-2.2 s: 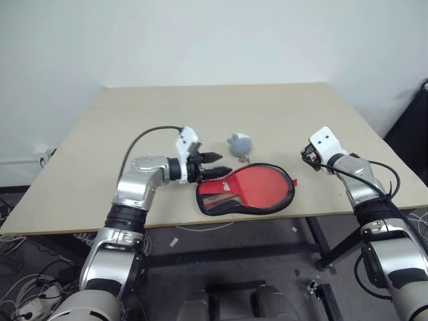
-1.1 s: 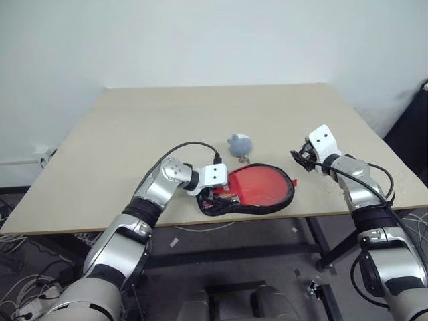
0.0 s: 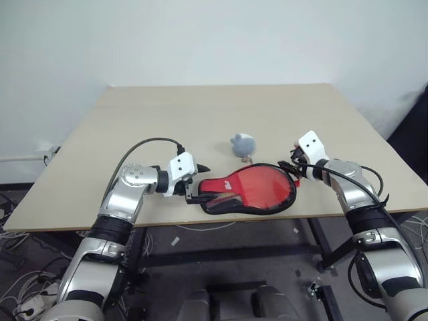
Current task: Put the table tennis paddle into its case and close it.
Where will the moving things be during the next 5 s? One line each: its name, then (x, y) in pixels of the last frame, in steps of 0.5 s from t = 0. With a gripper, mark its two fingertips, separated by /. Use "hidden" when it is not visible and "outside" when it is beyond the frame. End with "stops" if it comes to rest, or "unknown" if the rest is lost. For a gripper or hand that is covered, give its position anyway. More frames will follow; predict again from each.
red and black paddle case: (249, 190) (249, 190) (249, 190) (249, 190) (249, 190) (249, 190) (248, 191) (231, 189) (221, 188) (215, 191) (213, 192)
red table tennis paddle: (252, 189) (252, 189) (252, 189) (252, 189) (252, 189) (252, 190) (251, 191) (235, 189) (225, 188) (219, 190) (217, 191)
left gripper: (210, 170)/(216, 197) (202, 199)/(210, 208) (204, 195)/(210, 197) (209, 194)/(213, 192) (209, 194)/(213, 192) (208, 193)/(209, 191) (205, 193)/(206, 191) (187, 191)/(188, 189) (177, 191)/(178, 189) (170, 195)/(171, 194) (168, 197)/(170, 197)
right gripper: (278, 162)/(290, 157) (278, 168)/(286, 165) (278, 168)/(286, 165) (277, 168)/(285, 165) (277, 168)/(285, 165) (277, 168)/(285, 165) (277, 168)/(285, 165) (276, 167)/(285, 165) (274, 167)/(284, 165) stops

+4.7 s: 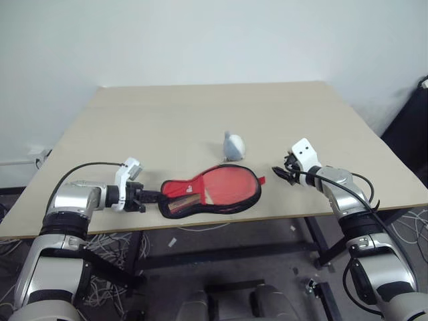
blue plush keychain: (234, 147) (236, 147) (237, 146) (237, 146) (237, 146) (237, 146) (237, 146) (239, 146) (240, 145) stops
left gripper: (167, 198)/(168, 197) (169, 196)/(172, 198) (170, 167)/(173, 165) (200, 171)/(205, 176) (226, 172)/(231, 182) (230, 181)/(234, 191) (232, 182)/(236, 193) (234, 183)/(238, 194) (235, 183)/(239, 194) (236, 183)/(239, 194) (238, 188)/(239, 191)
right gripper: (272, 168)/(282, 165) (271, 169)/(282, 165) (270, 169)/(282, 165) (258, 156)/(271, 150) (246, 151)/(260, 144) (232, 152)/(250, 143) (230, 154)/(245, 144) (233, 155)/(244, 145) (235, 155)/(243, 146) (237, 153)/(241, 149) (239, 154)/(243, 150)

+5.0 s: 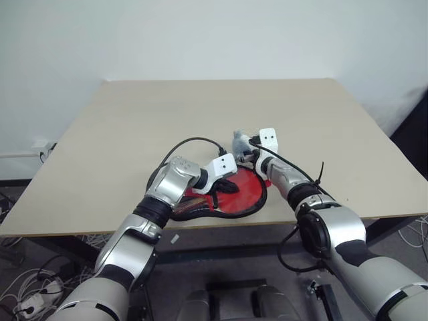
red and black paddle case: (217, 195) (217, 194) (223, 193) (227, 193) (230, 193) (231, 193) (231, 193) (228, 193) (222, 193) (224, 193) (229, 194)
red table tennis paddle: (221, 194) (222, 193) (227, 193) (232, 192) (234, 192) (236, 193) (236, 193) (233, 193) (227, 193) (229, 193) (233, 193)
blue plush keychain: (243, 146) (251, 145) (272, 154) (288, 169) (291, 190) (278, 211) (252, 218) (226, 216) (216, 212) (224, 212) (243, 212)
left gripper: (238, 188)/(239, 191) (238, 191)/(239, 193) (241, 193)/(242, 195) (243, 194)/(243, 196) (245, 194)/(245, 196) (246, 195)/(247, 197) (246, 195)/(247, 197) (244, 194)/(244, 196) (238, 191)/(238, 193) (239, 191)/(239, 193) (243, 192)/(244, 194)
right gripper: (239, 154)/(243, 150) (247, 154)/(251, 151) (274, 160)/(276, 158) (293, 175)/(295, 173) (299, 198)/(301, 193) (287, 221)/(288, 214) (261, 228)/(263, 220) (236, 224)/(237, 218) (222, 220)/(224, 214) (231, 221)/(234, 209) (253, 223)/(257, 201)

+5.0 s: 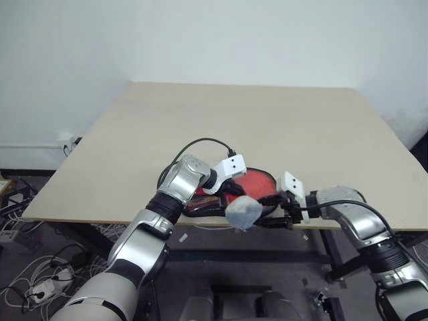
blue plush keychain: (243, 212) (233, 243) (229, 241) (229, 243) (229, 243) (230, 243) (230, 243) (230, 243) (233, 242) (246, 241) (260, 239)
left gripper: (243, 192)/(244, 194) (243, 192)/(244, 194) (244, 192)/(245, 194) (228, 207)/(227, 211) (234, 216)/(229, 227) (244, 212)/(233, 233) (244, 226)/(223, 242) (242, 236)/(219, 244) (241, 240)/(223, 243) (250, 235)/(239, 239) (259, 230)/(255, 234)
right gripper: (253, 223)/(257, 201) (266, 201)/(272, 181) (255, 191)/(259, 181) (253, 192)/(253, 189) (251, 188)/(252, 186) (249, 185)/(250, 183) (249, 183)/(249, 181) stops

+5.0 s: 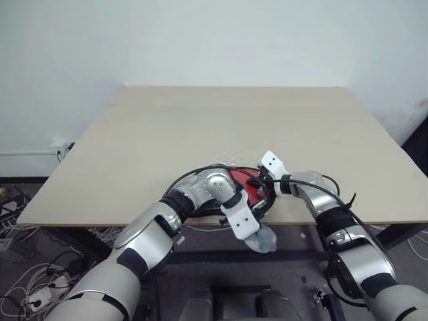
red and black paddle case: (226, 193) (226, 193) (224, 192) (215, 191) (213, 192) (211, 193) (209, 193) (208, 193) (205, 194) stops
red table tennis paddle: (231, 192) (231, 192) (229, 192) (219, 191) (217, 192) (215, 193) (213, 193) (213, 193) (210, 194) stops
blue plush keychain: (260, 239) (258, 224) (233, 229) (205, 232) (205, 237) (203, 238) (200, 238) (199, 238) (193, 236) (196, 249) (215, 250)
left gripper: (259, 230)/(255, 234) (256, 213)/(253, 218) (230, 217)/(226, 223) (201, 219)/(197, 226) (200, 224)/(197, 232) (198, 225)/(195, 233) (194, 226)/(191, 234) (193, 226)/(190, 233) (183, 225)/(181, 231) (164, 234)/(163, 237) (170, 232)/(169, 235)
right gripper: (246, 182)/(247, 180) (245, 182)/(246, 180) (245, 182)/(245, 180) (243, 181)/(244, 179) (243, 182)/(244, 180) (245, 187)/(246, 185) (239, 191)/(240, 189) (231, 191)/(232, 189) (229, 192)/(229, 190) stops

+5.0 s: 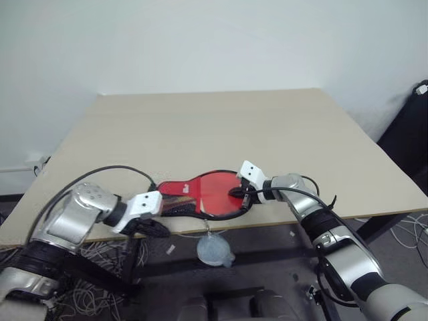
red and black paddle case: (205, 196) (204, 196) (204, 196) (204, 196) (205, 196) (205, 196) (205, 196) (201, 197) (198, 197) (196, 198) (194, 198)
red table tennis paddle: (209, 196) (209, 196) (209, 196) (209, 196) (209, 196) (210, 196) (209, 196) (206, 197) (203, 197) (201, 198) (199, 198)
blue plush keychain: (215, 250) (212, 245) (212, 244) (213, 244) (216, 243) (219, 242) (218, 237) (192, 238) (170, 241) (152, 244) (142, 244)
left gripper: (170, 232)/(169, 235) (212, 220)/(206, 238) (225, 228)/(207, 245) (225, 238)/(204, 247) (221, 240)/(212, 244) (222, 237)/(216, 242) (219, 229)/(215, 236) (193, 231)/(189, 237) (171, 234)/(168, 240) (154, 235)/(150, 242) (144, 235)/(141, 242)

